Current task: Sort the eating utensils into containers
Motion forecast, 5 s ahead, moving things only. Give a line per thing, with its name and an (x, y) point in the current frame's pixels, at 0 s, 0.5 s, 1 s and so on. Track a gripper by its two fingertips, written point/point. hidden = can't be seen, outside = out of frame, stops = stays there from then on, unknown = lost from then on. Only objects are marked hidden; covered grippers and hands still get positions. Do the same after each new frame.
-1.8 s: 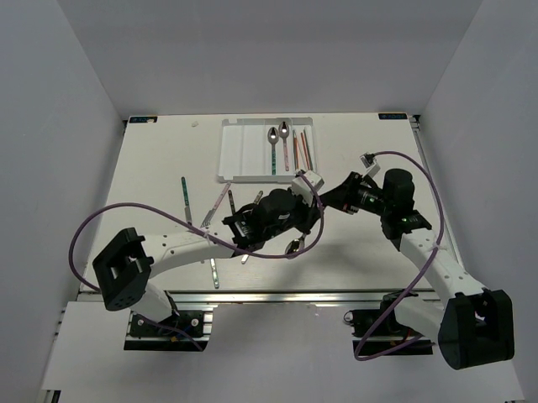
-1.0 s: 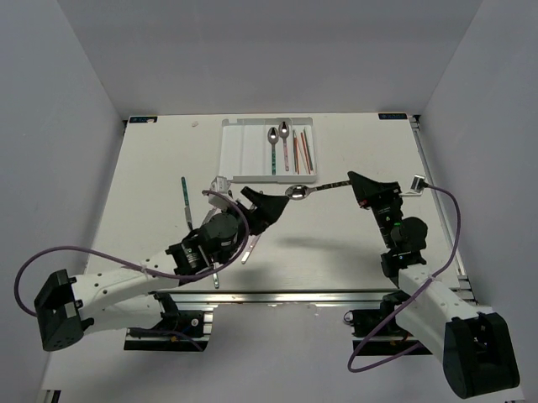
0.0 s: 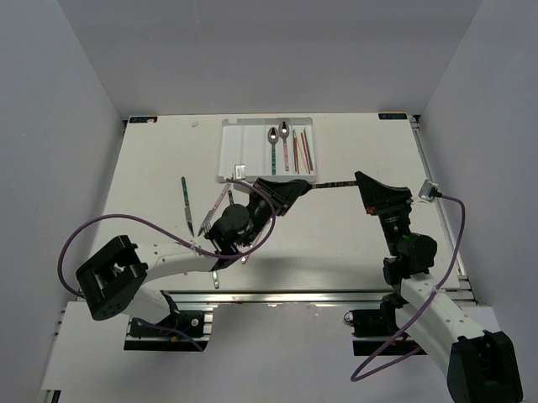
spoon with dark patterned handle: (326, 186) (314, 172) (309, 190) (307, 218) (298, 204) (286, 145) (280, 129) (277, 140) (275, 149) (280, 152) (280, 152)
robot's left gripper: (304, 182)/(305, 181) (296, 167)/(298, 166) (287, 179)/(290, 181) (298, 200)/(299, 203) (280, 174)/(301, 195) (173, 168)/(207, 159) (181, 182)/(214, 180) (190, 183)/(223, 184) (191, 183)/(223, 185) (192, 183)/(224, 185) (190, 186)/(222, 182)
robot's right gripper: (357, 171)/(357, 171) (340, 169)/(350, 172) (313, 193)/(323, 180) (295, 231)/(294, 226) (290, 216)/(290, 215) (273, 124)/(274, 124) (277, 127)/(278, 127) (271, 145)/(271, 145) (270, 146)/(274, 146) (273, 141)/(278, 141) (283, 125)/(305, 126)

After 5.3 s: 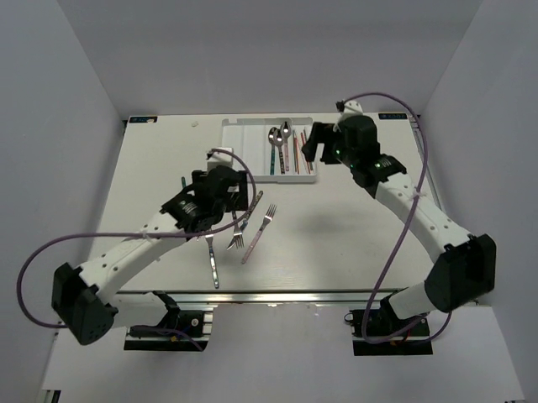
fork with pink handle: (259, 233) (259, 234) (262, 236) (272, 232) (266, 203) (260, 176) (254, 149) stops
robot's left gripper: (212, 195)/(241, 196) (249, 227)/(270, 234) (262, 235)/(265, 236) (274, 225)/(274, 226) (263, 131)/(264, 131) (248, 131)/(249, 131) (246, 138)/(258, 139) (220, 130)/(247, 124) (220, 203)/(237, 199) (228, 210)/(235, 208) (233, 214)/(235, 213)
robot's right gripper: (303, 148)/(328, 148) (311, 195)/(334, 195) (312, 193)/(334, 192) (319, 188)/(343, 188) (323, 190)/(348, 190) (320, 194)/(344, 192) (320, 194)/(344, 192) (317, 194)/(341, 192) (314, 202)/(337, 200) (314, 204)/(336, 201) (308, 204)/(328, 201)

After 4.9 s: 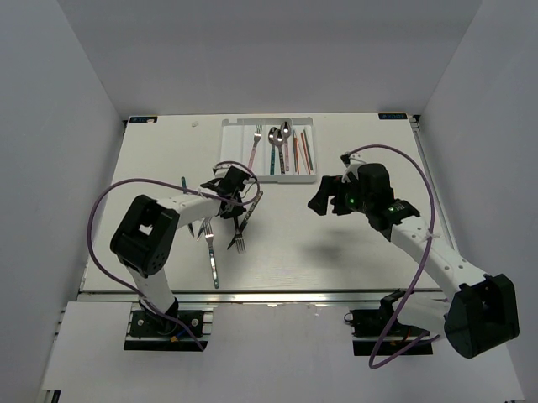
fork with dark patterned handle: (236, 222) (246, 227) (256, 232) (258, 230) (271, 227) (287, 215) (293, 203) (291, 200) (293, 197) (291, 192) (282, 184)
robot's left gripper: (233, 213)/(235, 212) (251, 205)/(253, 205) (264, 215)/(266, 215) (263, 214)/(269, 215) (241, 185)/(264, 199) (261, 191)/(277, 214) (277, 199)/(287, 218) (289, 197)/(293, 203) (282, 205)/(292, 209) (294, 218)/(294, 218) (289, 207)/(289, 207)
robot's right gripper: (309, 204)/(330, 201) (286, 194)/(298, 198) (265, 199)/(276, 208) (264, 201)/(264, 202) (276, 213)/(276, 214) (295, 191)/(294, 192) (296, 173)/(296, 175) (295, 164)/(295, 165) (297, 160)/(296, 161) (296, 155)/(295, 156) (302, 166)/(300, 171)

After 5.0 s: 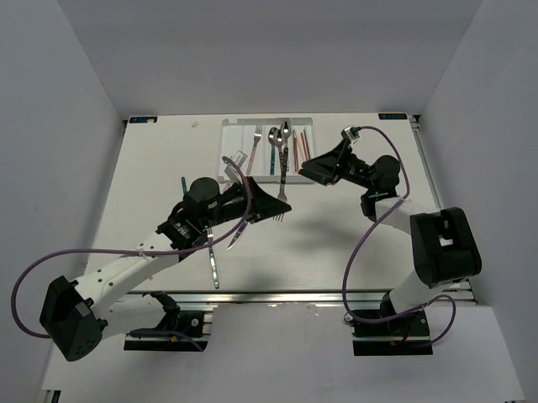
fork with dark patterned handle: (282, 184) (260, 184) (262, 182) (262, 183) (261, 179) (259, 152) (260, 132) (257, 136) (255, 141) (252, 146) (247, 151)
robot's left gripper: (290, 207)/(290, 207) (272, 197)/(272, 197) (271, 190)/(271, 190) (273, 190)/(273, 190) (265, 176)/(267, 155) (218, 141)/(241, 125) (190, 177)/(218, 173) (201, 194)/(229, 199) (198, 196)/(226, 202) (197, 196)/(224, 203) (192, 196)/(220, 201)
robot's right gripper: (302, 163)/(299, 170) (291, 192)/(303, 170) (271, 195)/(278, 166) (253, 178)/(255, 166) (252, 181)/(252, 179) (253, 164)/(253, 163) (253, 140)/(253, 141) (253, 146)/(253, 146) (248, 151)/(249, 151) (247, 154)/(252, 155) (243, 140)/(258, 144)

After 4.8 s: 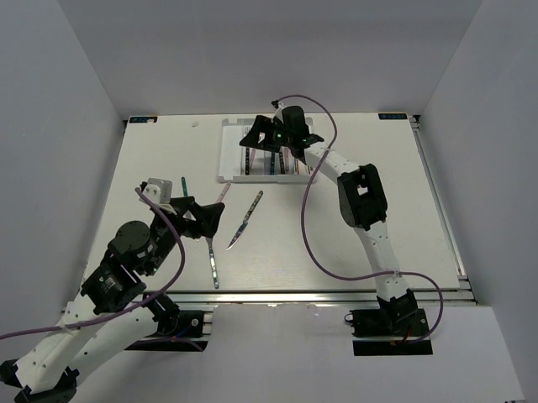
fork with green handle: (212, 256) (212, 256) (212, 256) (212, 256) (217, 251) (215, 241) (235, 187) (253, 138) (252, 141) (253, 147) (253, 149)
robot's left gripper: (195, 196)/(223, 202) (181, 206)/(211, 200) (196, 240)/(223, 230) (206, 267)/(220, 261) (218, 261)/(220, 260) (215, 253)/(217, 253) (248, 182)/(250, 182) (253, 136)/(255, 137) (251, 142)/(252, 142) (248, 152)/(256, 153) (232, 134)/(258, 133)
robot's right gripper: (241, 143)/(256, 146) (259, 132)/(281, 133) (284, 174)/(306, 171) (289, 194)/(307, 191) (290, 194)/(308, 191) (292, 196)/(309, 192) (304, 186)/(323, 184) (310, 189)/(329, 187) (310, 192)/(329, 190) (307, 195)/(326, 192) (305, 196)/(324, 193)

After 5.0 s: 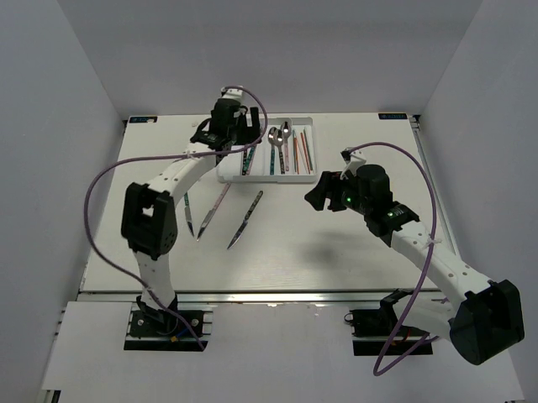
knife with dark patterned handle: (245, 220) (249, 220) (253, 221) (257, 223) (245, 180) (231, 139) (228, 151) stops
knife with pink handle: (214, 211) (214, 211) (214, 211) (214, 211) (214, 211) (214, 211) (214, 211) (214, 211) (214, 211) (219, 214) (235, 231)
robot's left gripper: (234, 134)/(259, 134) (249, 202)/(269, 209) (252, 211)/(262, 214) (261, 216)/(262, 216) (245, 154)/(246, 153) (229, 126)/(230, 126) (216, 139)/(238, 138) (192, 158)/(219, 154) (210, 197)/(233, 197) (223, 198)/(230, 198) (241, 217)/(241, 217)

